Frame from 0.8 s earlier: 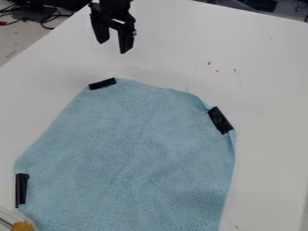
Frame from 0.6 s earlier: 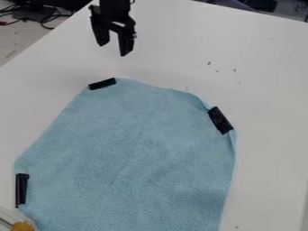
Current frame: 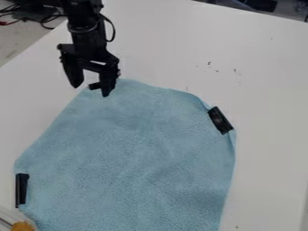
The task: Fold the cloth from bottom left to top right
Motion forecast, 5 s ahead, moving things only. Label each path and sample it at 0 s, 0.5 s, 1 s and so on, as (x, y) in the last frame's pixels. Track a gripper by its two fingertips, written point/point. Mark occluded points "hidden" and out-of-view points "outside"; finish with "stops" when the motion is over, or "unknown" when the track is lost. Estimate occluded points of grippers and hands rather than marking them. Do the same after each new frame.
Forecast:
light blue cloth with black taped corners: (130, 171) (130, 171) (130, 171) (130, 171) (128, 169) (125, 167) (131, 160) (145, 147) (156, 138) (163, 130) (163, 129)
black robot gripper: (76, 87)/(105, 96) (46, 135)/(83, 140) (19, 154)/(57, 158) (3, 180)/(43, 181) (12, 186)/(29, 186) (17, 183)/(23, 183) (39, 140)/(44, 141) (95, 112)/(99, 113) (139, 99)/(144, 100) (151, 92)/(159, 94) (149, 81)/(172, 89)

